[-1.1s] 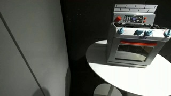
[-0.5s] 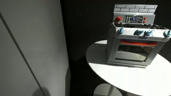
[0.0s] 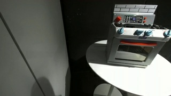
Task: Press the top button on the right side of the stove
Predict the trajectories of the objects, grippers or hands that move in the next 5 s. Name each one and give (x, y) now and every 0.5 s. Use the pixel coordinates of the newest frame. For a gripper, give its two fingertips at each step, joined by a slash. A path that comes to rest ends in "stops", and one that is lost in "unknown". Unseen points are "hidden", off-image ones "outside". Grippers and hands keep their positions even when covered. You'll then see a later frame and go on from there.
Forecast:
black robot gripper: outside outside outside outside outside (156, 6)/(157, 6) (154, 8)/(155, 8) (152, 11)/(153, 11) (151, 13)/(152, 13) (149, 16)/(150, 16) (148, 17)/(149, 17)

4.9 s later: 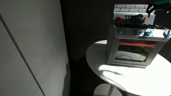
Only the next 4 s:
black robot gripper: (148, 17)/(149, 17) (146, 18)/(148, 18) (144, 18)/(147, 19) (143, 18)/(146, 19) (143, 18)/(146, 19) (145, 18)/(147, 18) outside outside outside

